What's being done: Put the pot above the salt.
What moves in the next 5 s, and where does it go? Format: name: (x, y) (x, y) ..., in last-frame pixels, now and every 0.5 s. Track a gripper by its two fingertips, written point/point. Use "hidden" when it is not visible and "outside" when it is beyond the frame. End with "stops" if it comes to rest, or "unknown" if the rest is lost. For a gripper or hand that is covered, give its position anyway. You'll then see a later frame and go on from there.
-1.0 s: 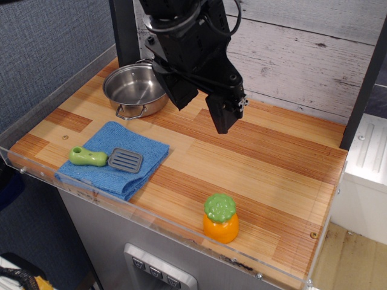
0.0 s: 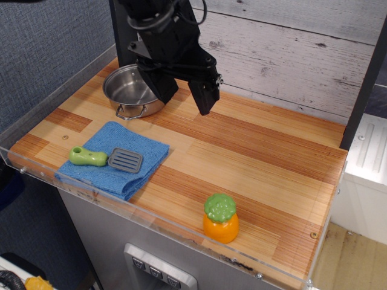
steel pot: (137, 90) (137, 90) (137, 90) (137, 90) (137, 90) (136, 90) (137, 91) (142, 85) (178, 80) (236, 103) (264, 128)
black gripper: (166, 103)/(204, 115) (167, 95)/(203, 105) (168, 89)/(203, 98) (157, 93)/(190, 103) (145, 101)/(171, 110) (153, 101)/(166, 110) (157, 100)/(167, 109) (162, 85)/(173, 94) (199, 80)/(210, 89) (259, 107)/(271, 116) (287, 138)/(299, 147)

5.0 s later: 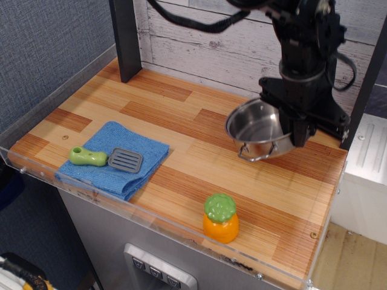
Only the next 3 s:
steel pot: (264, 128) (268, 140) (258, 152) stops
black gripper: (287, 138)/(299, 147) (291, 154)/(303, 164) (280, 173)/(293, 185) (273, 171)/(302, 186) (272, 167)/(314, 189) (270, 135)/(316, 156) (266, 92)/(315, 113)

